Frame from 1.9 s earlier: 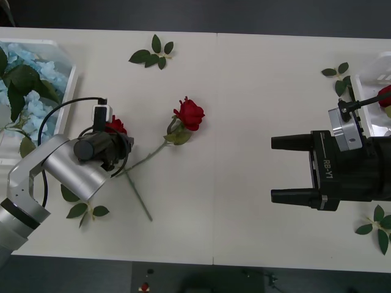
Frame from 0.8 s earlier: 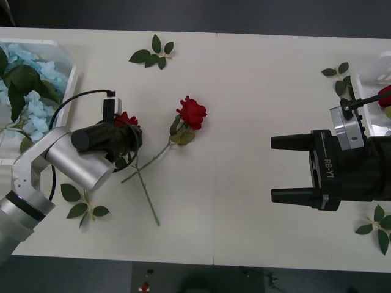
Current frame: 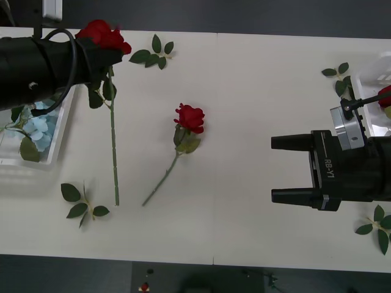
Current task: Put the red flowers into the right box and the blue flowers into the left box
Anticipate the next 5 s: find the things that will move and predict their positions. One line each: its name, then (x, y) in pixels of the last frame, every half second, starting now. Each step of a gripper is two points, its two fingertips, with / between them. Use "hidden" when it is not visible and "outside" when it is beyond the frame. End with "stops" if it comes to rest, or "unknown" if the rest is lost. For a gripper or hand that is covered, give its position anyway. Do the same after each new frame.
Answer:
long-stemmed red rose: (109, 98) (160, 100) (202, 86) (239, 102) (273, 104) (272, 104) (262, 111) (261, 108) (293, 74) hidden hidden
robot's left gripper: (116, 55)/(108, 57) (174, 72)/(170, 68) (208, 36)/(205, 33) (254, 64)/(251, 60) (288, 56)/(283, 53) (287, 58)/(282, 55) (283, 61)/(273, 56) (225, 85)/(218, 74) (141, 130)/(136, 116) (149, 124)/(133, 115) (183, 130)/(161, 123)
robot's right gripper: (271, 191)/(270, 144) (271, 192)/(270, 146) (271, 194)/(270, 147) (268, 196)/(265, 149) (233, 194)/(235, 157) (223, 179)/(226, 163) (225, 170)/(225, 169) (225, 168)/(225, 167) (252, 130)/(252, 130) outside outside

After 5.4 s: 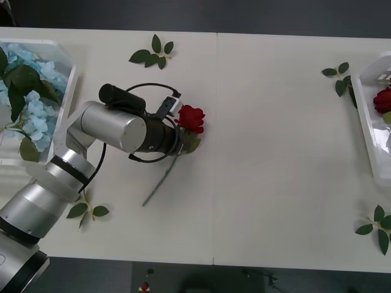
red rose with light leaves: (180, 148) (182, 144) (185, 139) (188, 134) (206, 123) (220, 122) (222, 123) (222, 123) (221, 124) stops
robot's left gripper: (188, 145)/(165, 133) (185, 147)/(166, 137) (182, 145)/(176, 142) (189, 132)/(188, 132) (181, 107)/(178, 107) (190, 121)/(163, 114) (187, 128)/(160, 116) (219, 128)/(193, 112) (222, 129)/(200, 105) (222, 93)/(191, 96) (222, 62)/(198, 93)
robot's right gripper: outside (329, 123)/(337, 111) (290, 191)/(293, 150) (282, 191)/(285, 150) (282, 190)/(285, 149) (282, 190)/(285, 149) (282, 189)/(285, 148) stops

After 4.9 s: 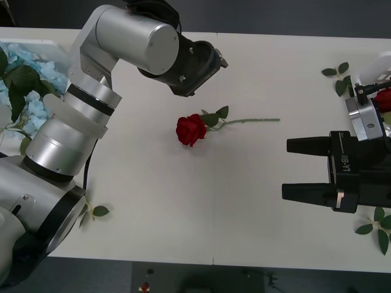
red rose with light leaves: (219, 125) (218, 124) (217, 124) (216, 123) (209, 126) (193, 129) (171, 132) (154, 135) (154, 135) (154, 135) (158, 133)
robot's left gripper: (223, 64)/(195, 89) (229, 89)/(216, 124) (210, 108)/(200, 139) (188, 120)/(182, 132) (187, 120)/(181, 129) (152, 103)/(143, 109) (151, 89)/(126, 108) (160, 93)/(130, 114) (166, 126)/(138, 142) (159, 118)/(133, 134) (145, 123)/(139, 126)
robot's right gripper: (282, 187)/(286, 146) (282, 185)/(286, 145) (282, 185)/(286, 145) (282, 185)/(286, 145) (282, 185)/(286, 145) (282, 184)/(286, 145) (282, 184)/(286, 145) (282, 180)/(287, 142) stops

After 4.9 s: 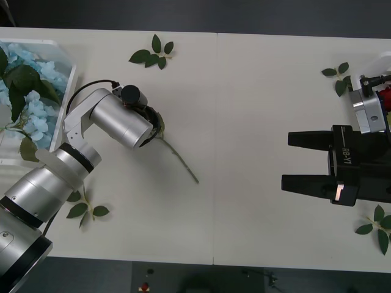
red rose with light leaves: (154, 135) (173, 128) (165, 92) (172, 82) (204, 78) (232, 83) (243, 83) (253, 83) (255, 82) (308, 60) hidden
robot's left gripper: (147, 122)/(137, 127) (165, 111)/(165, 111) (163, 60)/(163, 60) (179, 67)/(179, 67) (206, 49)/(206, 49) (250, 56)/(250, 56) (265, 54)/(265, 54) (265, 54)/(265, 54) (265, 51)/(263, 56) (191, 92)/(189, 87) (122, 133)/(125, 108)
robot's right gripper: (282, 177)/(287, 140) (282, 177)/(287, 139) (282, 177)/(287, 139) (282, 176)/(287, 139) (287, 173)/(291, 139) (266, 155)/(270, 128) (239, 155)/(245, 132) (239, 144)/(241, 138) (240, 141)/(240, 141) (270, 118)/(270, 118) outside

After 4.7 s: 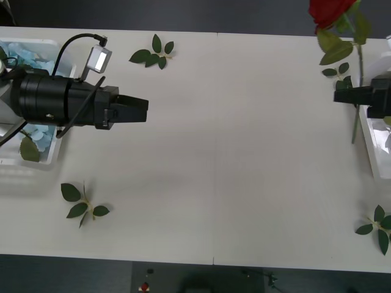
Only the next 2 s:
robot's left gripper: (148, 113)/(151, 105) (129, 139)/(128, 108) (148, 141)/(139, 105) (146, 127)/(136, 91) (140, 123)/(130, 90)
robot's right gripper: (329, 96)/(329, 96) outside outside outside (291, 141)/(301, 120)

